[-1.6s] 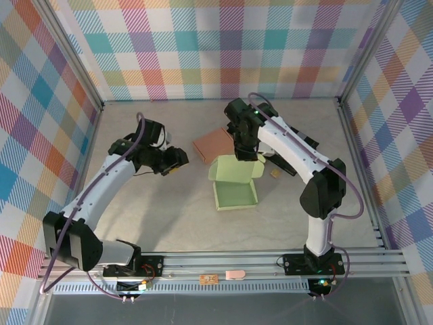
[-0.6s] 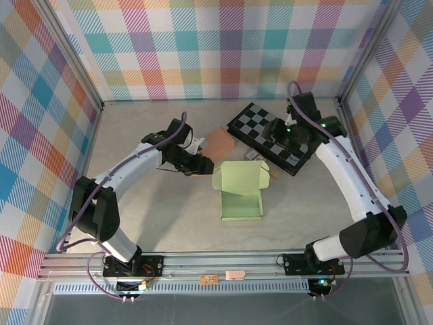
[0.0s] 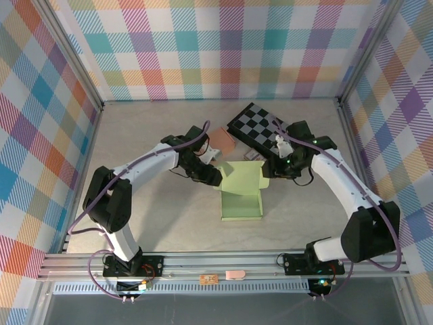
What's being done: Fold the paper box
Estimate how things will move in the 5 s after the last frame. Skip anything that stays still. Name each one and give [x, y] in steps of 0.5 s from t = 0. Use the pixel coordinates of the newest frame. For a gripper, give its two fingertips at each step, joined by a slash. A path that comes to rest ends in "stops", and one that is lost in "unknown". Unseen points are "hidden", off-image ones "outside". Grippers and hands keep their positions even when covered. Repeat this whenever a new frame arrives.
light green paper box: [241, 190] [240, 187] [238, 183] [230, 173] [223, 162] [224, 169] [224, 176] [225, 177] [226, 178] [229, 180] [229, 180]
robot's left gripper: [211, 183]/[219, 185] [216, 181]/[220, 183] [217, 177]/[217, 177] [208, 155]/[208, 155] [206, 158]/[206, 158] [207, 165]/[207, 165] [206, 171]/[206, 171] [207, 175]/[207, 175] [207, 176]/[207, 176] stops
robot's right gripper: [264, 175]/[275, 175] [262, 176]/[270, 175] [260, 174]/[260, 174] [246, 152]/[246, 152] [243, 158]/[243, 158] [243, 165]/[244, 165] [242, 169]/[243, 169] [242, 173]/[244, 173] [242, 174]/[244, 174] [243, 184]/[253, 183] [246, 166]/[257, 173]

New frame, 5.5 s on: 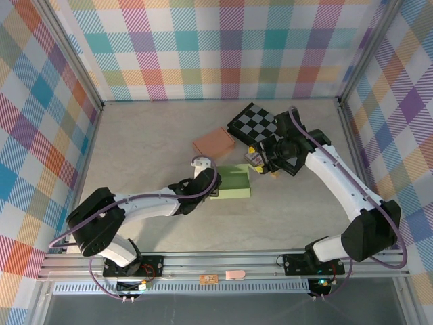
light green paper box: [230, 181] [231, 181] [231, 182] [230, 183] [230, 186] [230, 188] [231, 188] [233, 188] stops
robot's left gripper: [210, 179]/[210, 179] [211, 179]/[211, 179] [211, 179]/[211, 179] [200, 188]/[210, 187] [183, 197]/[194, 193] [194, 187]/[204, 180] [201, 190]/[212, 182] [207, 190]/[216, 184] [210, 188]/[216, 184] stops
robot's right gripper: [250, 154]/[255, 166] [235, 159]/[238, 170] [234, 163]/[235, 167] [236, 175]/[236, 176] [239, 186]/[239, 187] [238, 175]/[246, 187] [248, 172]/[259, 177] [245, 176]/[255, 179] [247, 181]/[254, 184] [250, 186]/[256, 187] [249, 186]/[255, 187]

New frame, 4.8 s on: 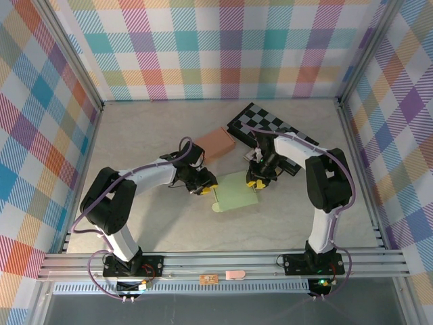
robot's left gripper: [210, 190]/[215, 186] [210, 190]/[216, 186] [212, 191]/[215, 190] [209, 190]/[216, 185] [211, 193]/[217, 189] [215, 191]/[217, 189] [215, 190]/[216, 190] [212, 191]/[212, 191] [209, 191]/[211, 190] [202, 170]/[209, 171] [212, 182]/[219, 192]
robot's right gripper: [250, 186]/[255, 187] [249, 184]/[258, 186] [249, 187]/[257, 189] [252, 179]/[263, 183] [251, 177]/[261, 183] [249, 177]/[259, 183] [247, 177]/[258, 184] [243, 175]/[252, 182] [236, 176]/[243, 183] [240, 178]/[245, 185] [247, 182]/[251, 191]

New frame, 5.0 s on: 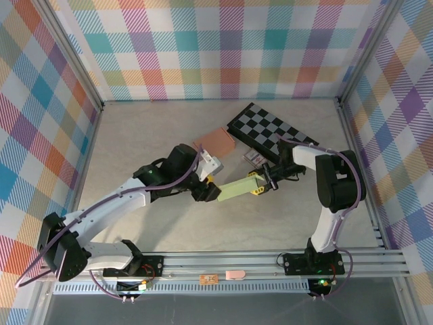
robot's left gripper: [212, 181]/[219, 191] [211, 181]/[220, 190] [214, 179]/[222, 188] [218, 178]/[228, 194] [223, 173]/[232, 194] [225, 178]/[231, 195] [226, 179]/[232, 196] [227, 181]/[234, 198] stops
robot's right gripper: [246, 182]/[251, 191] [247, 185]/[250, 194] [248, 184]/[251, 193] [249, 182]/[252, 192] [250, 182]/[253, 192] [251, 181]/[256, 194] [272, 156]/[278, 171] [279, 163]/[287, 166] [267, 175]/[275, 175] [262, 178]/[271, 176] [262, 179]/[269, 177]

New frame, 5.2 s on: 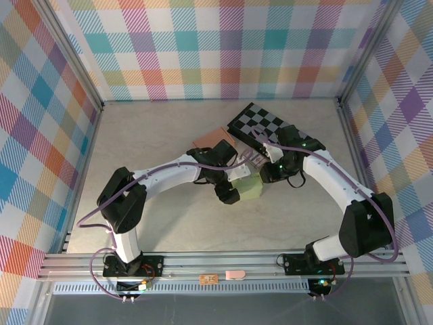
robot's left gripper: [230, 183]/[236, 199] [230, 182]/[237, 198] [230, 182]/[237, 198] [229, 182]/[236, 197] [229, 182]/[237, 197] [224, 170]/[234, 184] [207, 179]/[216, 184] [213, 181]/[219, 184] stops

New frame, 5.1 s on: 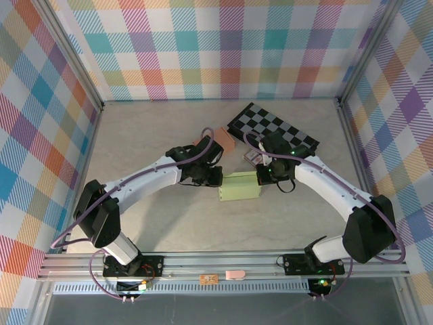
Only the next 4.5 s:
robot's right gripper: [262, 179]/[262, 179] [261, 179]/[262, 179] [262, 179]/[262, 179] [264, 181]/[264, 181] [259, 182]/[268, 182] [255, 168]/[266, 184] [256, 177]/[259, 194] [257, 179]/[260, 190] [257, 181]/[260, 191] [257, 182]/[261, 192]

